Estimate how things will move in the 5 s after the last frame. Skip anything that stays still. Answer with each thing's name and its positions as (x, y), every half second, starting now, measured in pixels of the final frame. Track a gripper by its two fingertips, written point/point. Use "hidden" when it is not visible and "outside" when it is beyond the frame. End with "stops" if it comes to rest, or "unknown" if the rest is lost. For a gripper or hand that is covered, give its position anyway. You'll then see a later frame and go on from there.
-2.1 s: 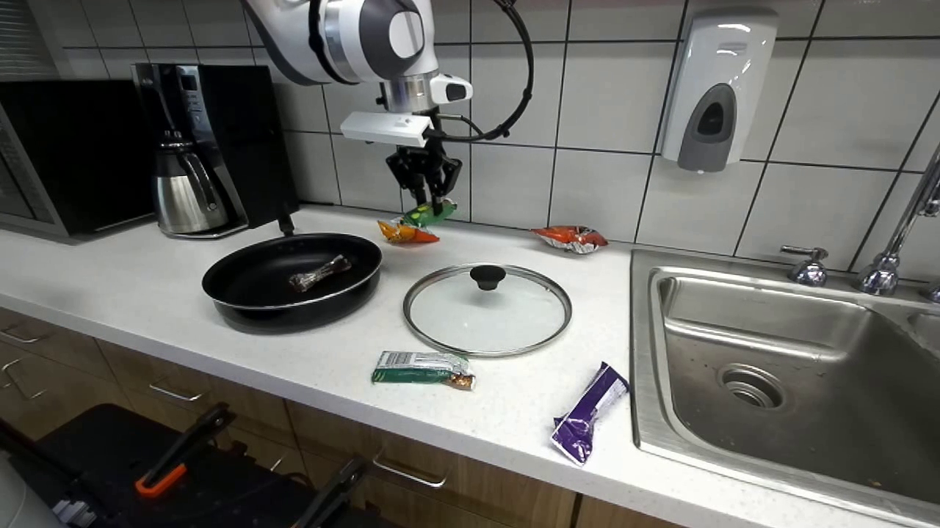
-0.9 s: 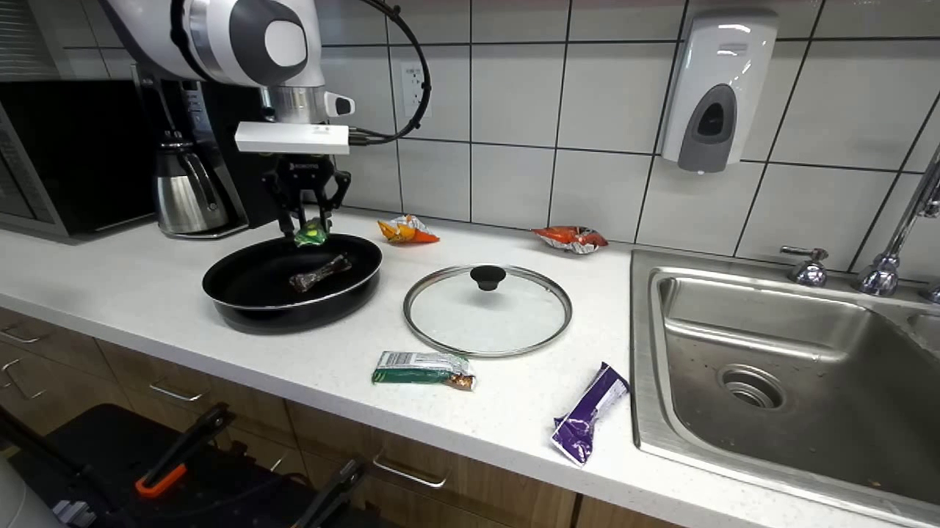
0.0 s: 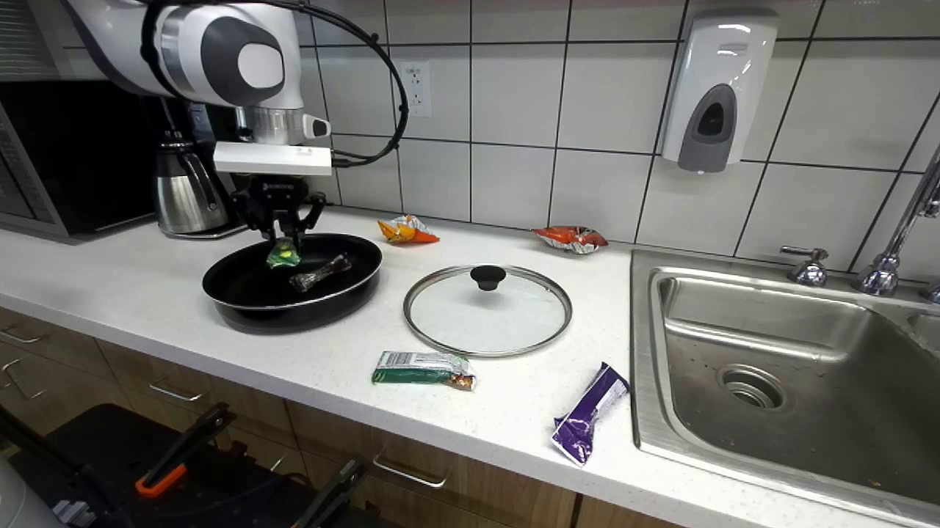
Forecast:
small green snack packet: (284, 255) (254, 288) stops
gripper: (295, 251)/(276, 252) (298, 251)/(257, 252) (330, 238)/(275, 240) (392, 230)/(340, 234) (387, 232)/(335, 236) (388, 238)/(338, 239) (389, 262)/(345, 253) (390, 307)/(359, 284) (417, 327)/(405, 293) (417, 329)/(405, 295) (413, 337)/(402, 303)

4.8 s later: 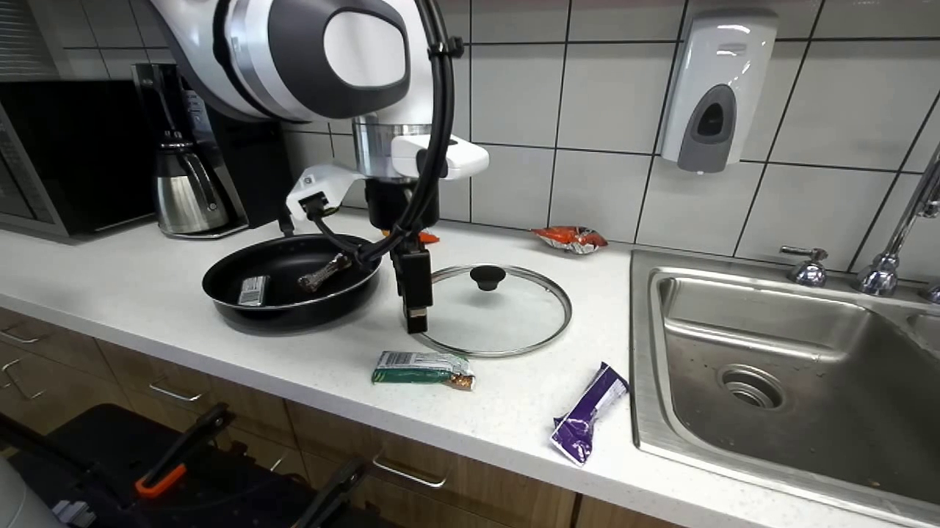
green and silver granola bar: (421, 370) (421, 370) (421, 370) (421, 370) (421, 370) (421, 370) (425, 349) (419, 301) (376, 273) (343, 253) (336, 258)
gripper: (416, 330)/(405, 296) (410, 350)/(399, 315) (401, 372)/(390, 337) (403, 395)/(393, 361) (403, 393)/(394, 359) (406, 382)/(402, 367) (411, 361)/(405, 347) (408, 312)/(400, 301) (372, 284)/(360, 276) (341, 260)/(326, 253) (337, 264)/(320, 256)

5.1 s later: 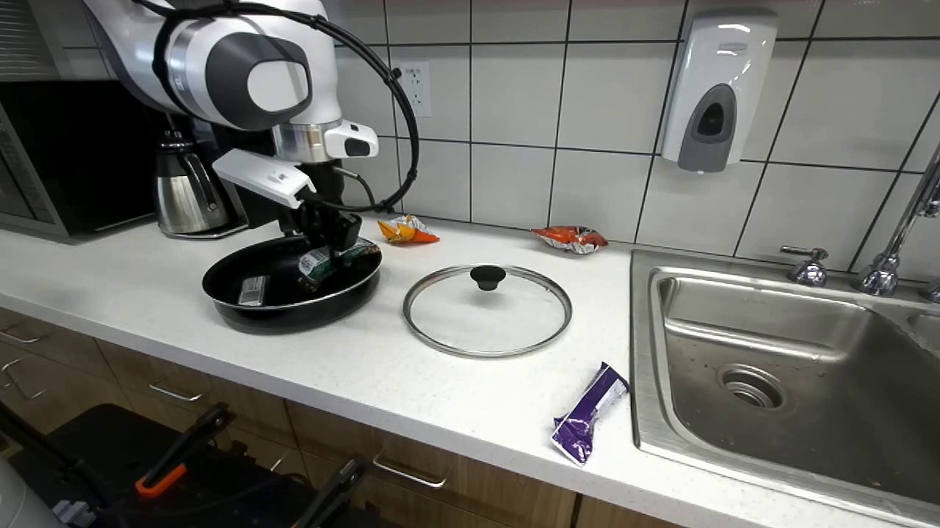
green and silver granola bar: (336, 260) (317, 286) stops
gripper: (336, 267)/(319, 259) (320, 287)/(301, 280) (338, 283)/(298, 269) (373, 257)/(331, 243) (432, 270)/(388, 250) (499, 300)/(452, 272) (519, 321)/(472, 289) (520, 321)/(472, 288) (556, 338)/(502, 302) (608, 369)/(539, 327) (634, 381)/(561, 337)

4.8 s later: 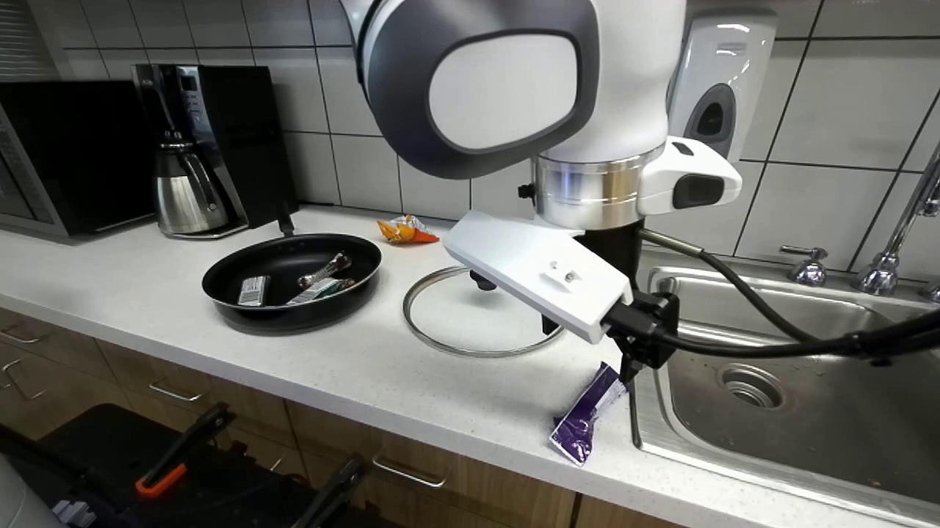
purple snack bar: (589, 414) (589, 414) (589, 414) (589, 414) (589, 414) (589, 414) (593, 416) (598, 414) (585, 381) (564, 331) (521, 292)
gripper: (624, 377)/(552, 334) (636, 383)/(563, 339) (636, 383)/(563, 339) (640, 388)/(567, 344) (650, 411)/(577, 368) (645, 429)/(573, 388) (630, 430)/(576, 399) (609, 420)/(595, 411) (598, 380)/(590, 375) (573, 328)/(566, 325) (527, 292)/(520, 290)

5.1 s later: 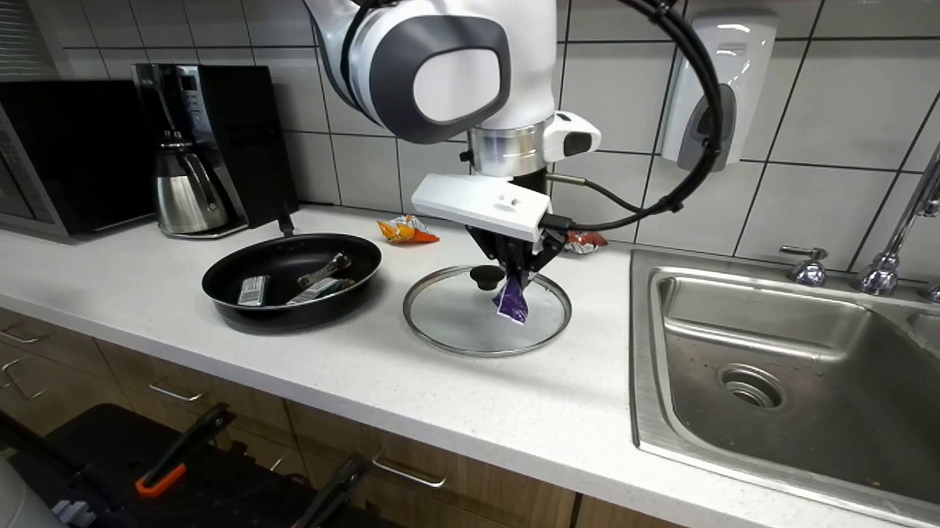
purple snack bar: (514, 287) (458, 261) (399, 243) (343, 244) (327, 255) (312, 258) (311, 261) (313, 267) stops
gripper: (520, 288)/(513, 286) (463, 263)/(457, 262) (402, 245)/(396, 245) (344, 240)/(338, 240) (326, 252)/(321, 252) (316, 253)/(308, 253) (328, 262)/(295, 265) (368, 268)/(320, 274) (377, 237)/(329, 240) (414, 209)/(366, 207) (473, 216)/(422, 212)

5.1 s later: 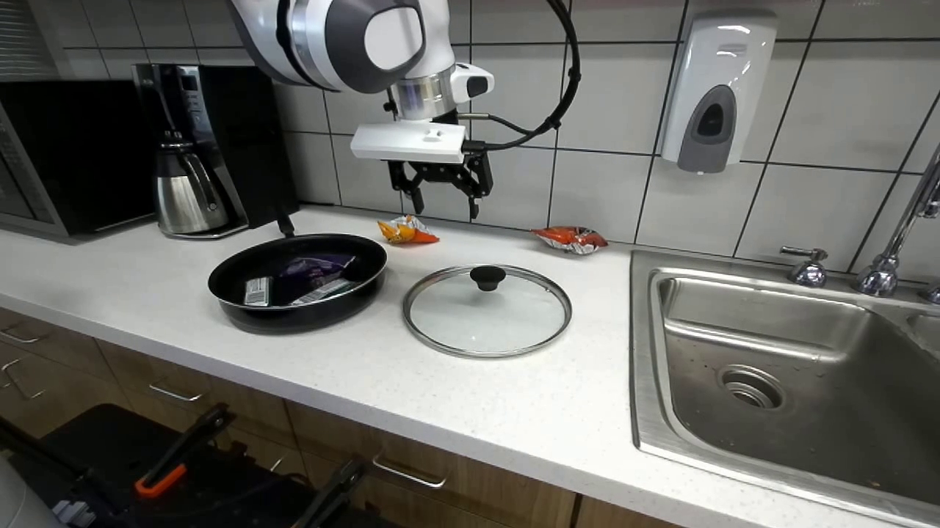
glass lid with black knob: (488, 309) (488, 309) (488, 309) (488, 309) (488, 309) (488, 309) (488, 309) (488, 309) (488, 309) (486, 303) (483, 278)
gripper: (472, 215)/(421, 212) (472, 215)/(421, 212) (479, 220)/(428, 218) (504, 246)/(454, 238) (506, 260)/(457, 247) (515, 263)/(465, 253) (514, 274)/(465, 262) (513, 282)/(464, 271) (506, 284)/(468, 276) (502, 282)/(469, 275) (501, 251)/(467, 247)

